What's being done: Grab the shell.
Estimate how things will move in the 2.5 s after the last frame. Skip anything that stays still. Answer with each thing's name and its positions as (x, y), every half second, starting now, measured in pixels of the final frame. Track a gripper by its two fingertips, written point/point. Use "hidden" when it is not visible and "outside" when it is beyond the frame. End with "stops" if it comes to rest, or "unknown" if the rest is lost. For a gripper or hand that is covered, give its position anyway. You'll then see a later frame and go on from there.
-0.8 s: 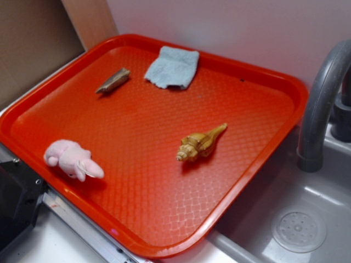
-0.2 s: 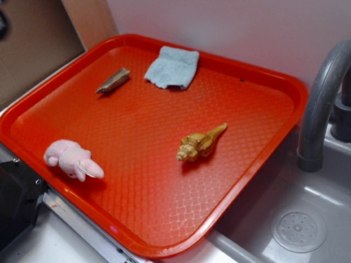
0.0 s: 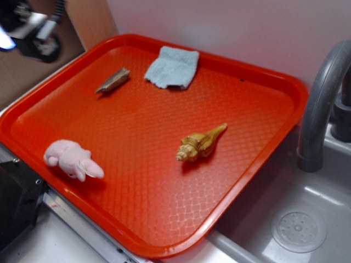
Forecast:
tan spiral seashell: (200, 145) (200, 145) (197, 144) (191, 142) (186, 141) (181, 139)
black robot gripper: (0, 48)/(44, 58) (83, 78)/(130, 91) (136, 100)/(184, 117) (144, 113)/(189, 132) (151, 125)/(194, 148) (157, 135)/(197, 160)

